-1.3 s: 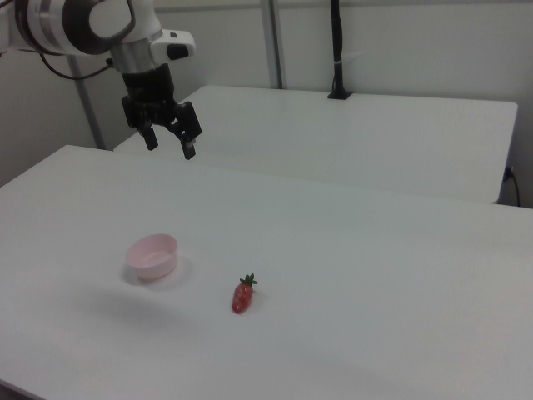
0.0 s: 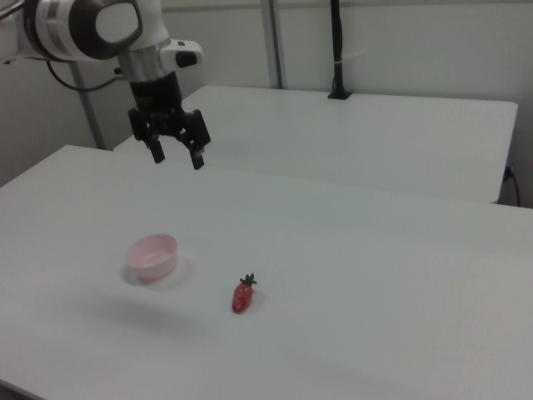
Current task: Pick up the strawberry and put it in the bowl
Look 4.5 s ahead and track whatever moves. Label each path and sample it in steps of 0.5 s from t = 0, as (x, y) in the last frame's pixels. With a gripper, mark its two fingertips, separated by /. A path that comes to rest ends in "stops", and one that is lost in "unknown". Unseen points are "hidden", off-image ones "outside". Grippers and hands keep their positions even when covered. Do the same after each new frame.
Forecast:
red strawberry: (243, 295) (243, 295) (243, 294) (239, 289) (236, 284) (220, 276) (180, 261) (160, 254) stops
gripper: (199, 167)/(163, 161) (234, 243)/(199, 241) (249, 288)/(215, 284) (260, 302)/(230, 296) (254, 300)/(240, 296) (218, 267)/(203, 264) (164, 246)/(153, 242) (172, 244)/(150, 234) (155, 171)/(130, 160) (189, 157)/(155, 147)

